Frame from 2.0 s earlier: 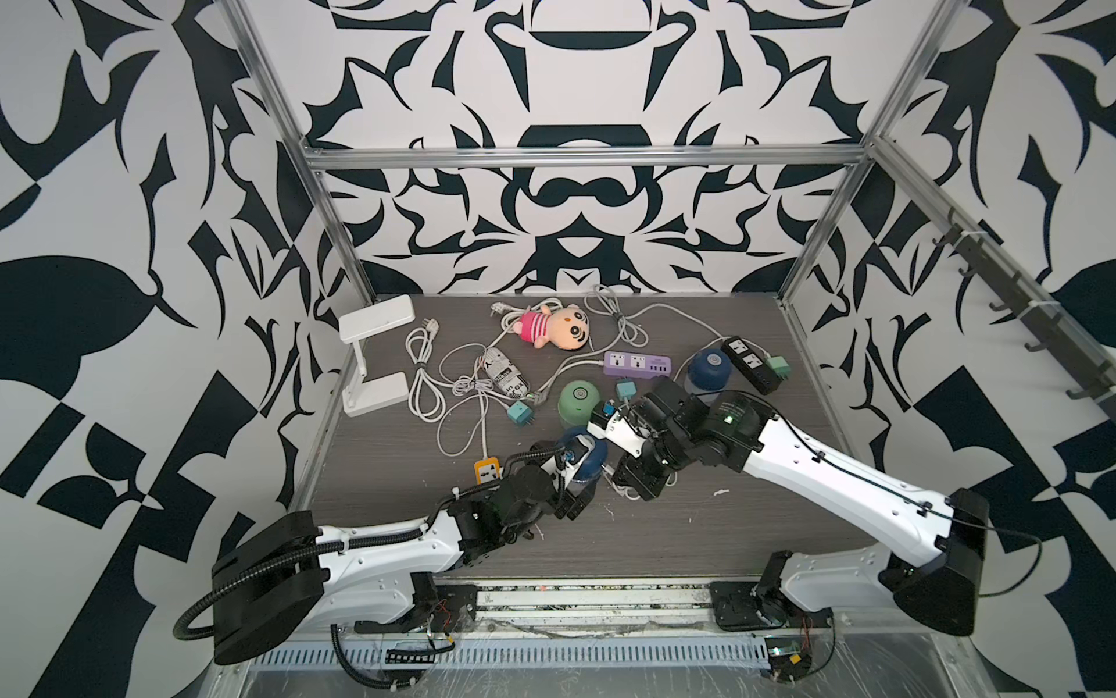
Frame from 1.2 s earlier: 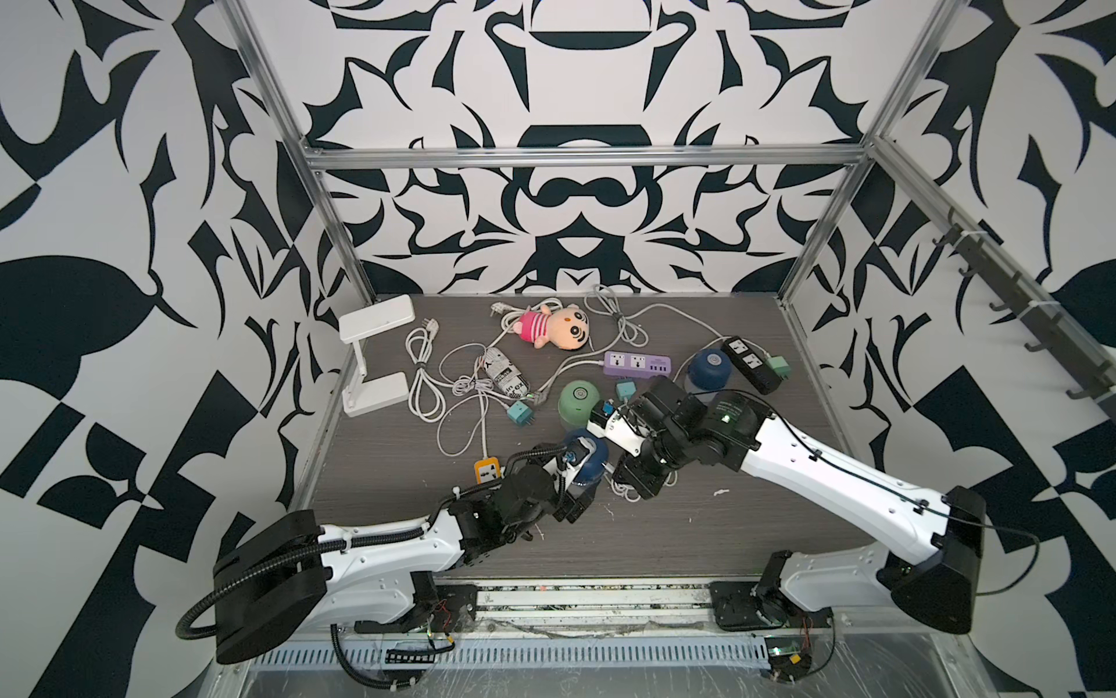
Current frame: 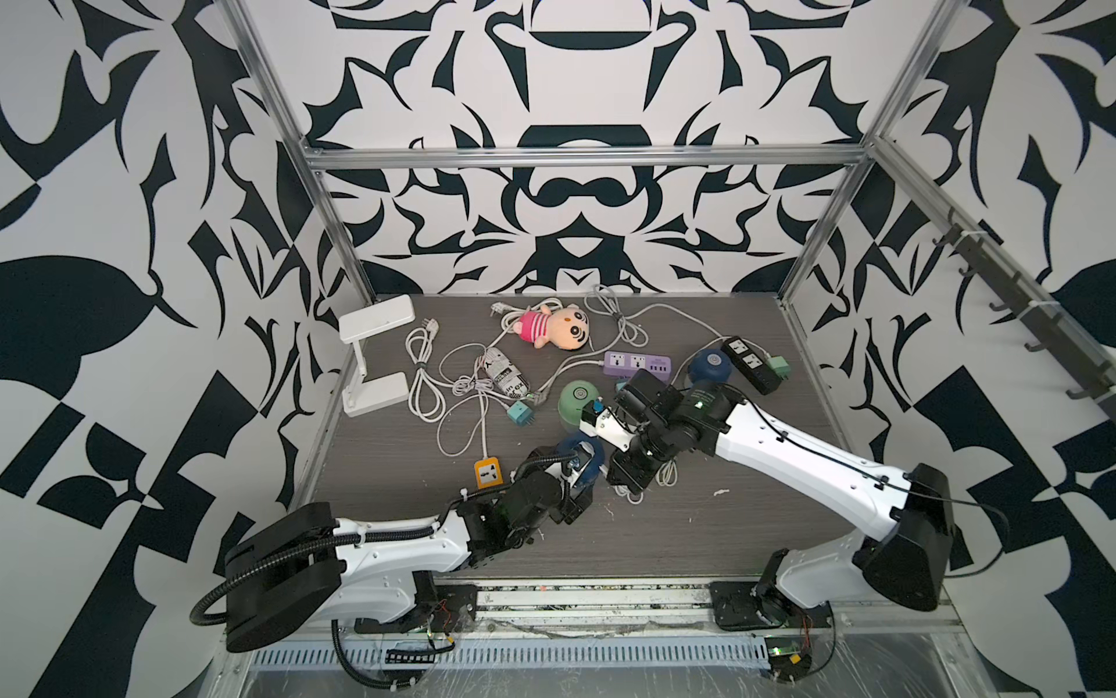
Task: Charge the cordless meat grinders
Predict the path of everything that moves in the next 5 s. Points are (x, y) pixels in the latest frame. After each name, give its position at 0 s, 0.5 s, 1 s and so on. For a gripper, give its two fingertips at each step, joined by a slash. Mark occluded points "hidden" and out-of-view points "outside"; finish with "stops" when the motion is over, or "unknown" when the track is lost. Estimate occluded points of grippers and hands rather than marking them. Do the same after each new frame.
teal charging adapter: (626, 391) hidden hidden (626, 391) (626, 391) (626, 391) hidden hidden hidden hidden (624, 368)
robot's left gripper: (563, 450)/(593, 481) (559, 450)/(591, 481) (559, 451)/(592, 480) (558, 461)/(590, 489) (562, 462)/(594, 486) (553, 463)/(591, 488) (538, 482)/(579, 503) (512, 473)/(559, 483) (522, 411)/(568, 413) (537, 370)/(570, 364) (569, 363)/(593, 355)
robot's right gripper: (608, 479)/(609, 479) (607, 476)/(608, 476) (608, 476)/(608, 475) (598, 462)/(608, 451) (632, 420)/(653, 409) (624, 395)/(650, 389) (615, 387)/(638, 384) (613, 391)/(635, 389) (617, 389)/(634, 387) (622, 387)/(637, 385) (617, 364)/(630, 358)

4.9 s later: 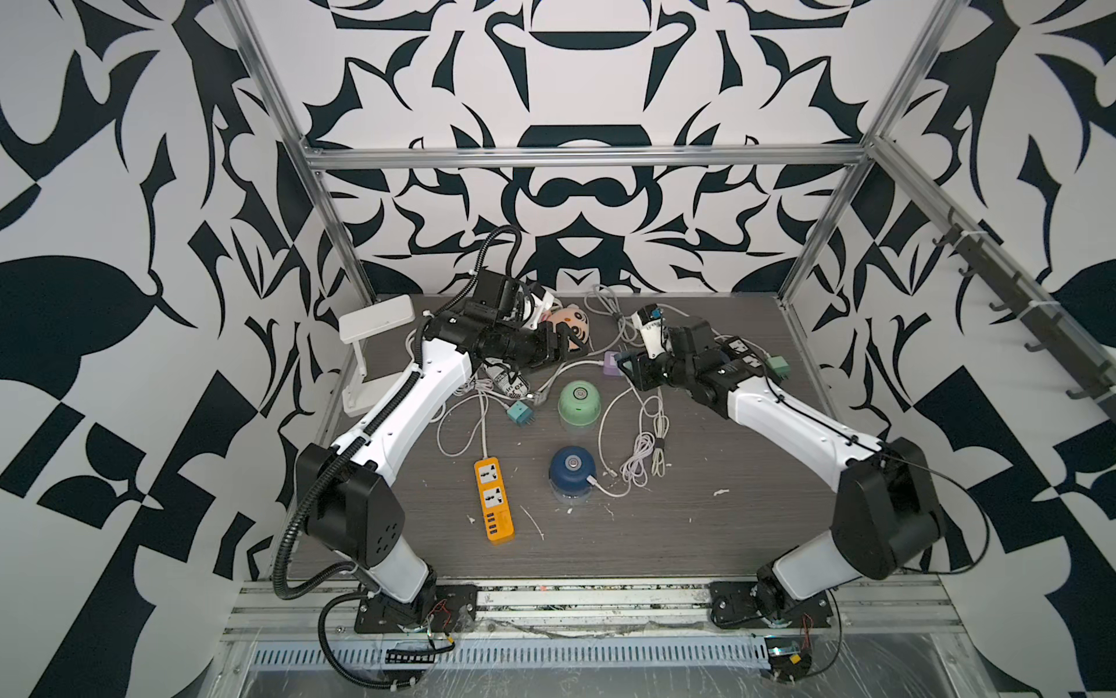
teal charging adapter: (628, 365) (611, 381) (602, 393) (600, 391) (612, 375) (625, 368) (629, 369) (621, 382) stops
off-white bundled charging cable: (657, 440) (645, 447) (636, 455) (636, 455) (640, 445) (645, 437) (650, 436) (653, 443) (654, 443) (651, 436) (654, 422)
robot's left gripper: (562, 361)/(587, 353) (582, 378)/(605, 370) (595, 392)/(611, 388) (597, 394)/(606, 392) (604, 370)/(613, 368) (619, 327)/(629, 327) (615, 375)/(625, 376) (613, 377)/(622, 377) stops
robot's right gripper: (621, 363)/(634, 359) (603, 388)/(613, 378) (597, 395)/(606, 383) (596, 397)/(606, 385) (629, 377)/(645, 368) (654, 368)/(672, 361) (659, 369)/(675, 365) (649, 388)/(661, 394) (638, 380)/(647, 389) (634, 383)/(634, 383) (659, 370)/(659, 370)

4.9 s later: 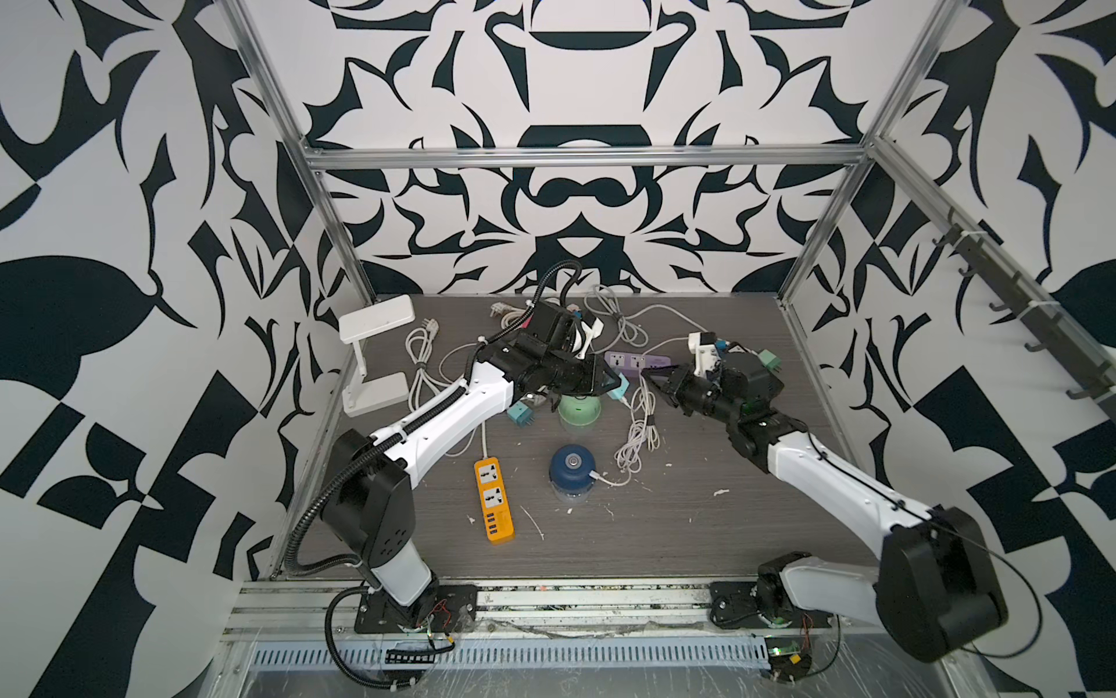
teal charging adapter: (617, 389) (603, 373) (618, 366) (633, 358) (641, 344) (647, 332) stops
white coiled charging cable: (624, 450) (630, 443) (630, 441) (631, 438) (637, 433) stops
off-white bundled charging cable: (649, 421) (673, 426) (676, 431) (678, 436) (686, 436) (694, 435) stops
robot's left gripper: (608, 383)/(618, 383) (593, 369)/(603, 368) (602, 358)/(611, 357) (623, 357)/(630, 354) (634, 346)/(640, 343) (641, 331)/(647, 327) stops
robot's right gripper: (646, 372)/(646, 372) (709, 382)/(709, 382) (711, 405)/(717, 408) (695, 367)/(709, 371) (671, 327)/(674, 332) (668, 317)/(667, 321) stops

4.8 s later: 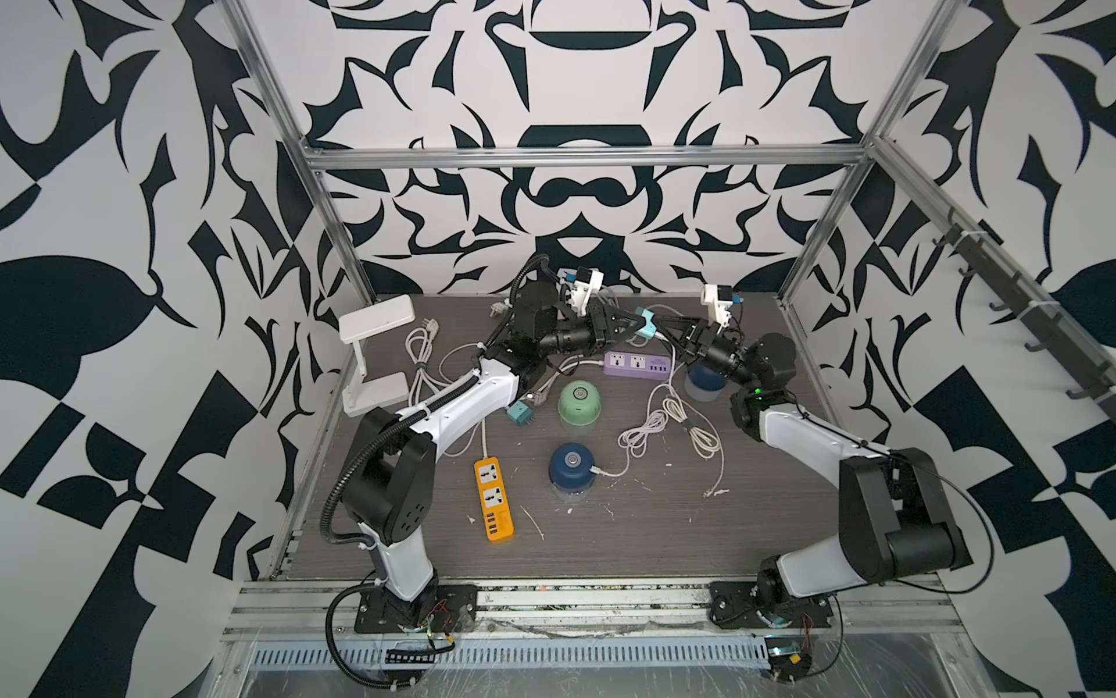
off-white bundled charging cable: (697, 431) (701, 428) (704, 424) (699, 434) (701, 438) (704, 441) (686, 442) (677, 441) stops
robot's left gripper: (639, 328)/(644, 323) (639, 328)/(644, 324) (639, 328)/(643, 324) (637, 328)/(642, 323) (567, 340)/(587, 330) (536, 388)/(560, 382) (530, 398)/(554, 396) stops
robot's right gripper: (656, 320)/(654, 324) (661, 318)/(659, 321) (659, 320)/(654, 328) (653, 325)/(651, 329) (661, 322)/(668, 324) (632, 361)/(640, 356) (628, 353)/(633, 345) (626, 355)/(629, 346) stops

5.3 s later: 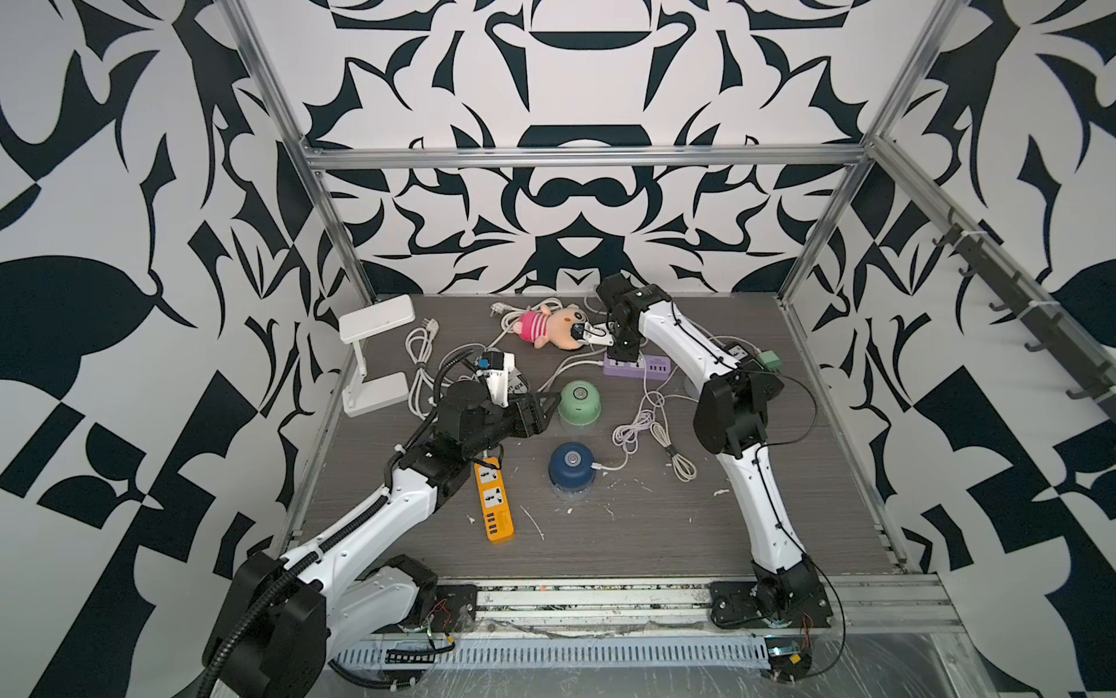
purple power strip: (636, 365) (636, 363) (635, 359) (642, 380) (645, 393) stops
off-white bundled charging cable: (677, 441) (675, 441) (673, 438) (678, 455) (689, 466) stops
robot's left gripper: (535, 396)/(559, 395) (534, 396)/(558, 396) (535, 401)/(558, 399) (534, 396)/(556, 394) (533, 397)/(555, 396) (537, 397)/(560, 394) (528, 393)/(554, 389) (514, 392)/(549, 383) (540, 383)/(572, 376) (568, 406)/(600, 403) (569, 407)/(601, 403)
robot's right gripper: (620, 356)/(621, 348) (619, 355)/(620, 346) (618, 352)/(620, 343) (624, 373)/(625, 364) (625, 385)/(626, 376) (626, 383)/(627, 374) (615, 379)/(629, 347) (686, 326)/(728, 315) (733, 393)/(755, 397) (754, 451)/(768, 461) (753, 472)/(762, 480)

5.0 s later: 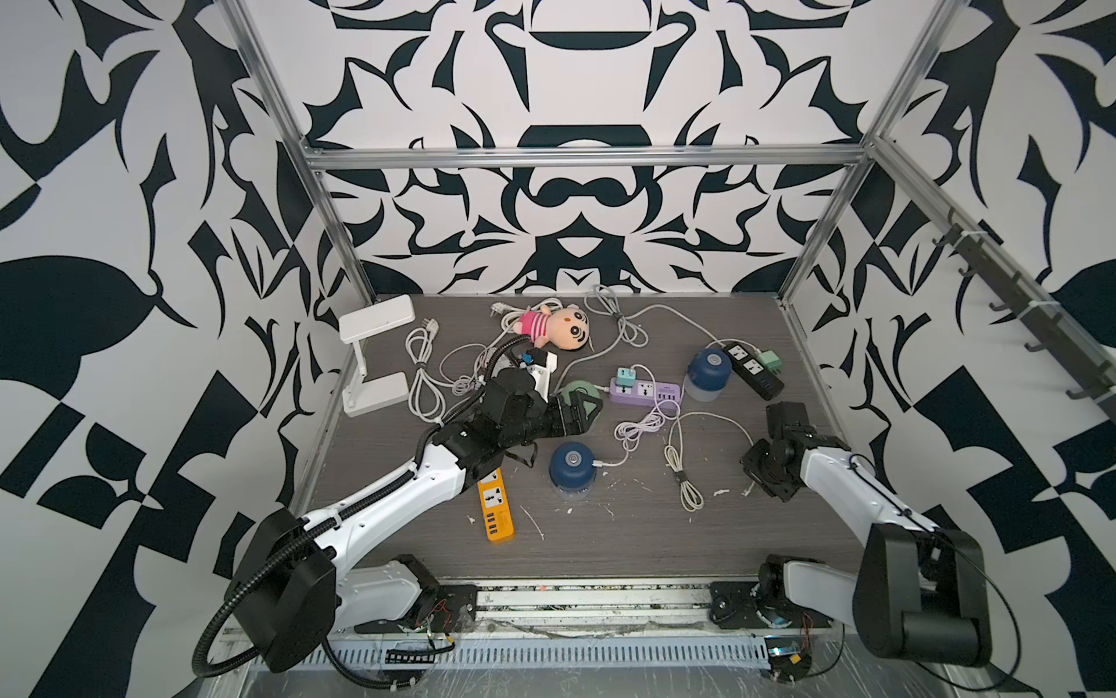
off-white bundled charging cable: (694, 462) (694, 461) (692, 456) (685, 456) (681, 457) (679, 457) (678, 457) (678, 457) (675, 455) stops
robot's left gripper: (569, 406)/(601, 403) (570, 410)/(601, 406) (584, 414)/(612, 410) (634, 413)/(654, 405) (646, 414)/(659, 405) (651, 405)/(658, 398) (650, 400)/(655, 394) (652, 401)/(655, 397) (653, 402)/(654, 401) (618, 385)/(619, 385) (588, 415)/(590, 415)
robot's right gripper: (753, 472)/(762, 480) (755, 468)/(758, 471) (734, 459)/(734, 459) (695, 416)/(695, 416) (677, 393)/(677, 393) (675, 387)/(675, 387) (674, 387)/(674, 387) (674, 386)/(674, 386) (672, 386)/(673, 388) (671, 402)/(692, 396) (621, 424)/(628, 412)

